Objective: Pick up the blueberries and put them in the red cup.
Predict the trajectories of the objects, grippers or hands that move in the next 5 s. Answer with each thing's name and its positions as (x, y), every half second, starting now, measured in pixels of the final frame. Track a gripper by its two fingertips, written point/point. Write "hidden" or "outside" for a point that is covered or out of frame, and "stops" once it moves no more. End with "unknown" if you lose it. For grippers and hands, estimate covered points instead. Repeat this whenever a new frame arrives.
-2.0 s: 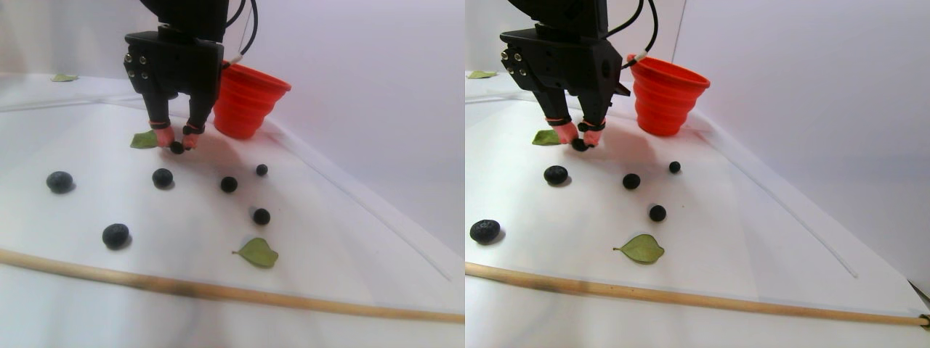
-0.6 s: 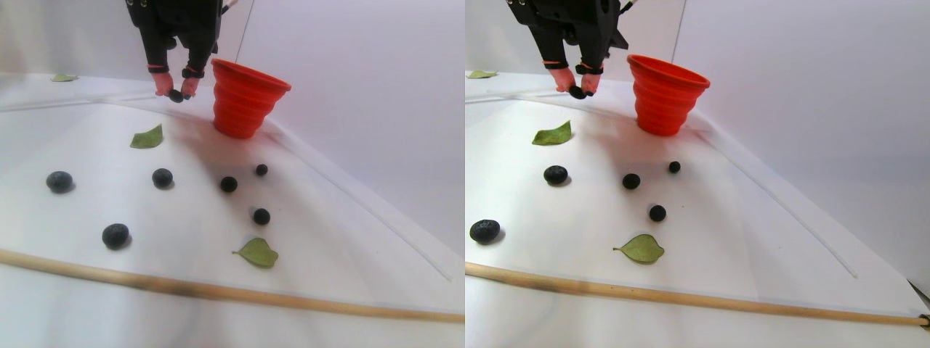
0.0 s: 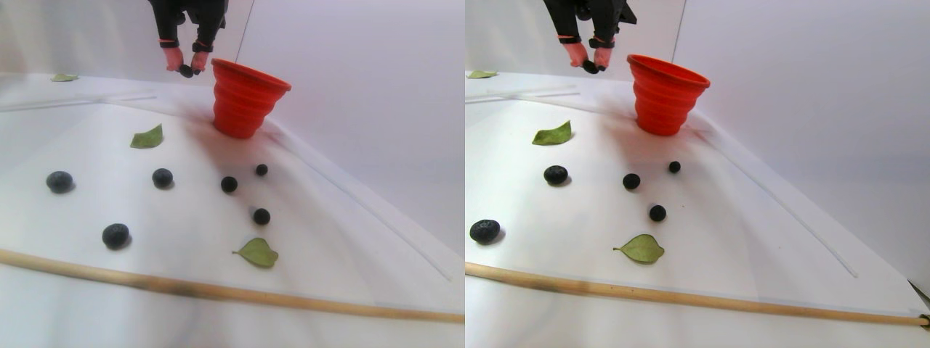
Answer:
blueberry: (186, 70) (202, 57) (219, 39) (240, 39) hidden hidden hidden hidden hidden hidden hidden
black gripper with pink fingertips: (176, 68)/(196, 68) (192, 54)/(212, 55) (209, 38)/(230, 38) (231, 38)/(248, 38) (243, 43)/(268, 40) (260, 45)/(286, 42) (268, 49)/(298, 45) (273, 55)/(308, 49) (278, 88)/(312, 84) (279, 93)/(312, 90) (284, 116)/(318, 116)

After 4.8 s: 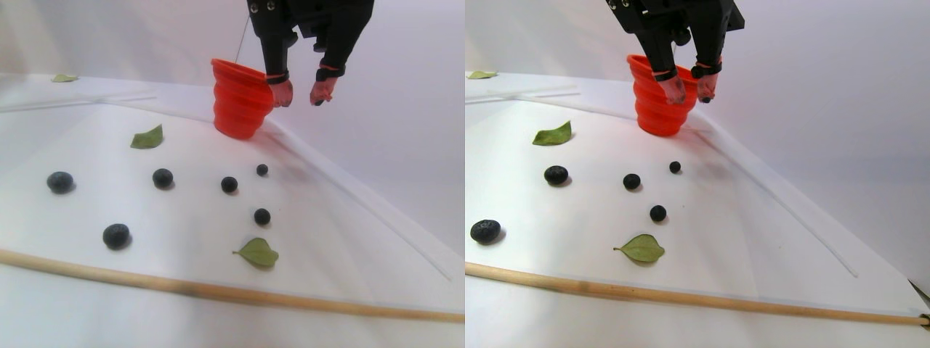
black gripper with pink fingertips: (283, 104)/(318, 103) (285, 133)/(318, 135) (272, 141)/(303, 143) (262, 150)/(292, 153) (257, 155)/(285, 160) (252, 158)/(279, 165) (251, 162)/(276, 169) (252, 165)/(276, 171) stops

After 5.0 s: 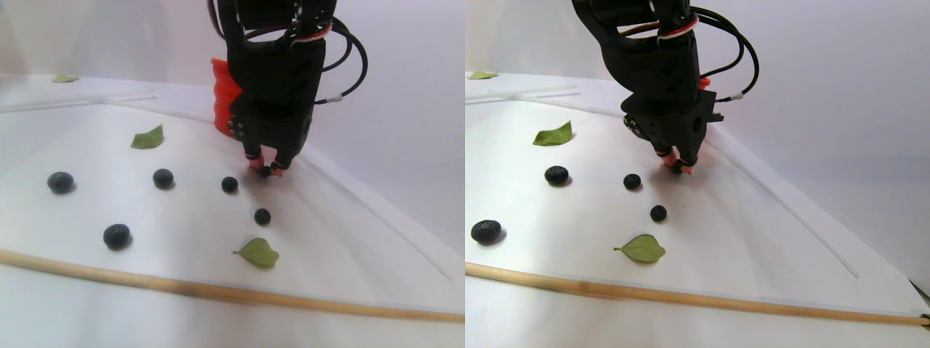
blueberry: (264, 171) (256, 165) (248, 159) (241, 152) (229, 139) (216, 121) (202, 102) (208, 67) (220, 58) (231, 51) hidden
black gripper with pink fingertips: (257, 168)/(275, 174) (247, 162)/(266, 168) (239, 156)/(259, 161) (231, 149)/(251, 154) (218, 136)/(240, 140) (204, 119)/(227, 122) (192, 99)/(214, 103) (198, 65)/(219, 67) (211, 56)/(232, 57) (223, 50)/(242, 50) (226, 52)/(248, 52)

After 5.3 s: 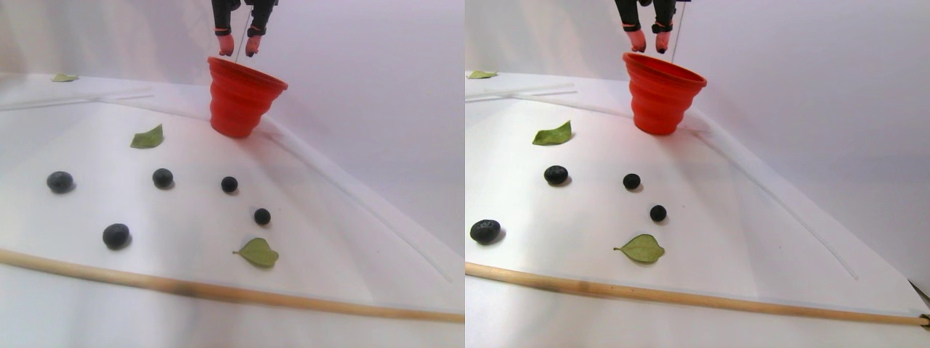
black gripper with pink fingertips: (227, 54)/(251, 54) (213, 55)/(237, 55) (193, 61)/(220, 63) (185, 78)/(213, 80) (173, 98)/(204, 101) (160, 115)/(193, 119) (153, 139)/(186, 144) (149, 149)/(183, 155) (145, 158)/(180, 166) (143, 165)/(179, 174) (145, 170)/(181, 176)

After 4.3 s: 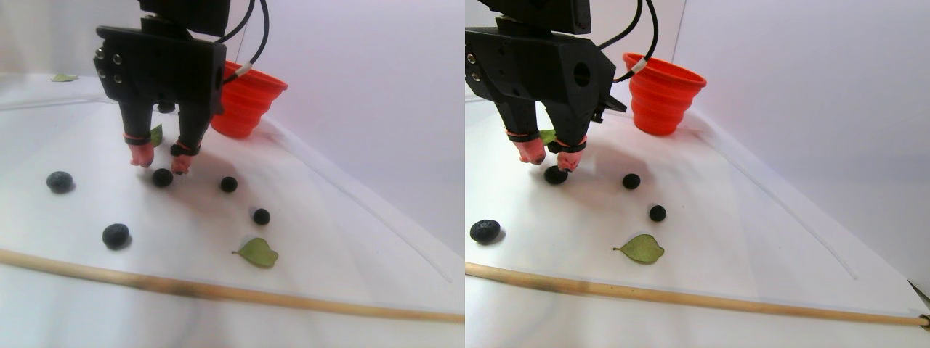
blueberry: (163, 178) (163, 178) (164, 178) (164, 179) (162, 181) (162, 177) (164, 161) (166, 141) (171, 122) (180, 102) (190, 83)
black gripper with pink fingertips: (142, 164)/(179, 173) (144, 168)/(180, 175) (147, 172)/(182, 178) (148, 176)/(182, 180) (148, 178)/(179, 184) (148, 173)/(177, 179) (149, 156)/(179, 162) (152, 137)/(182, 142) (156, 118)/(186, 122) (167, 99)/(196, 102) (177, 80)/(205, 83)

